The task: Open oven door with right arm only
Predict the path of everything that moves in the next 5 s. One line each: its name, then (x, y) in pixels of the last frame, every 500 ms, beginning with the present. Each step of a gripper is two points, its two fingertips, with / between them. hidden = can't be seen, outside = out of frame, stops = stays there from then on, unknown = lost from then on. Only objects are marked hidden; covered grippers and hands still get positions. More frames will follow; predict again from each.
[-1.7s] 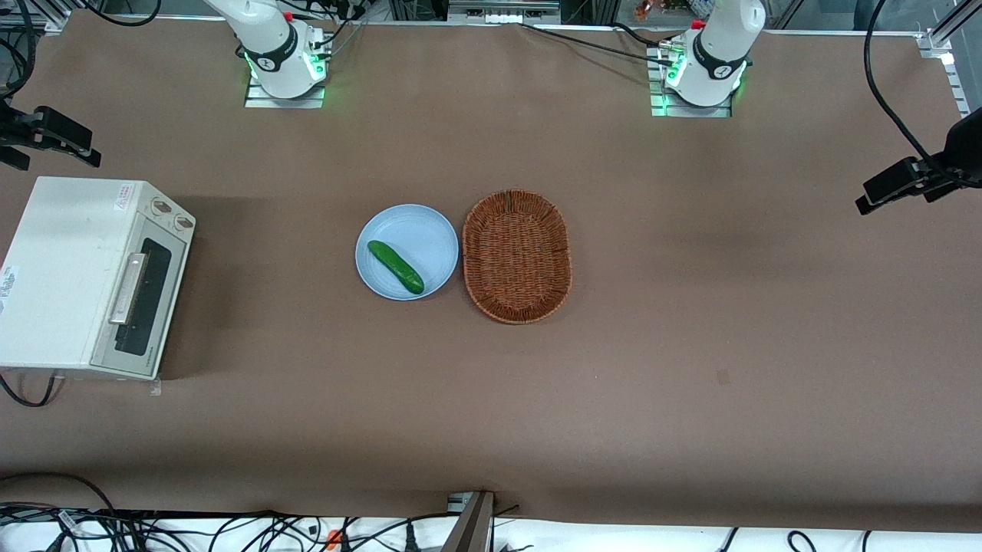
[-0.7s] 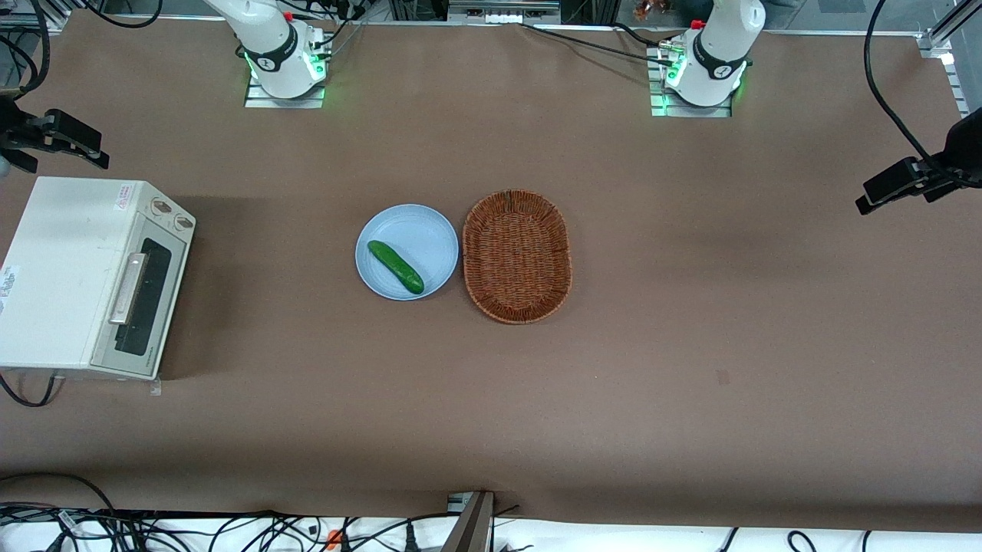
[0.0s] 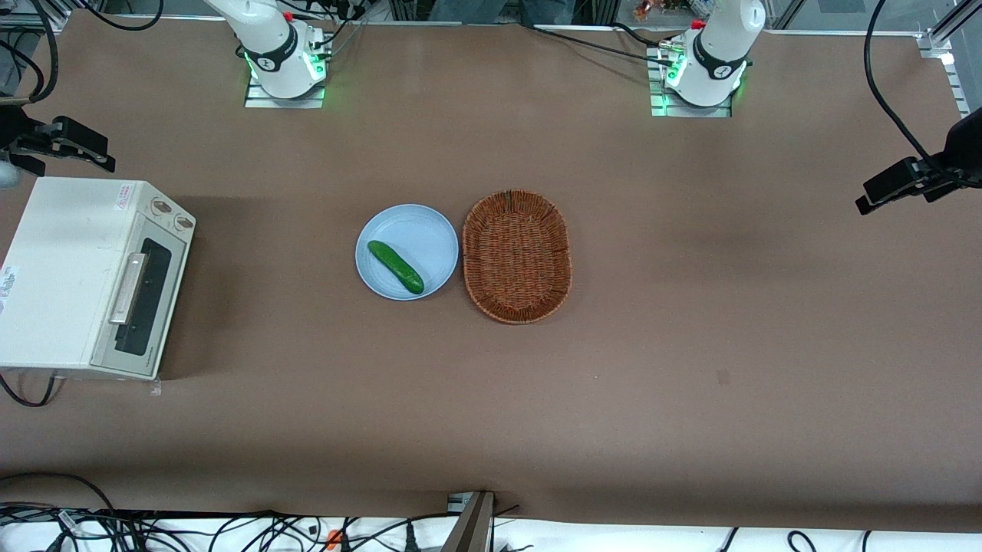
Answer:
oven door with glass window: (141, 297) (141, 297) (141, 297) (141, 297) (141, 297) (141, 297) (141, 297) (141, 297) (144, 297) (153, 297) (168, 299)
gripper: (48, 172)/(111, 168) (95, 190)/(153, 184) (149, 227)/(194, 225) (168, 246)/(173, 245) (137, 254)/(137, 254) (132, 267)/(133, 267) (123, 269)/(124, 268) (125, 271)/(125, 271) (130, 272)/(130, 272) (150, 276)/(150, 276) (181, 284)/(182, 283)

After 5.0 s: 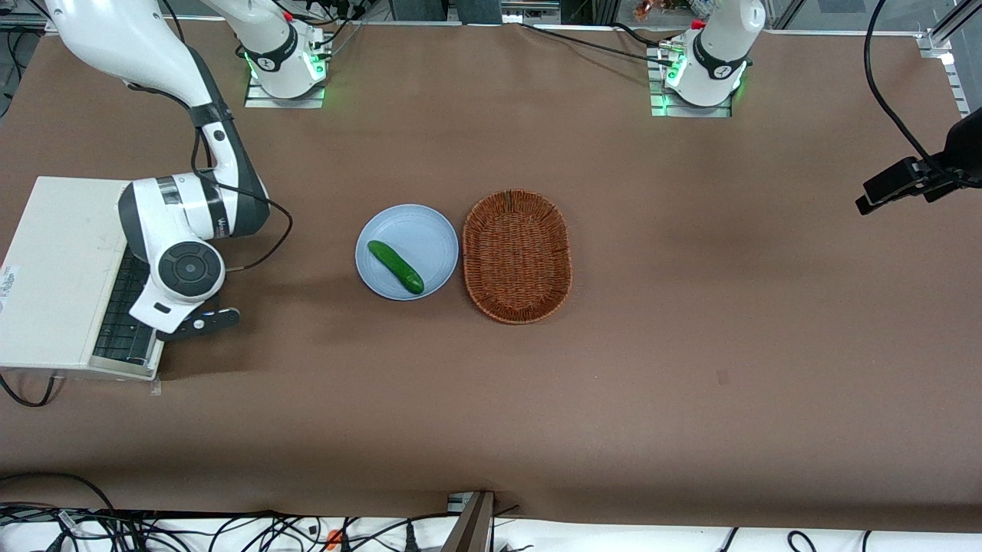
oven door with glass window: (169, 299) (187, 303) (197, 306) (201, 309) stops
gripper: (183, 284)/(184, 284) (221, 296)/(221, 296) (245, 307)/(246, 307) (249, 308)/(250, 308) (252, 307)/(252, 307) (272, 301)/(273, 301) (272, 315)/(281, 314) (208, 285)/(254, 279) (120, 231)/(178, 224) (57, 167)/(120, 163) (36, 147)/(99, 144)

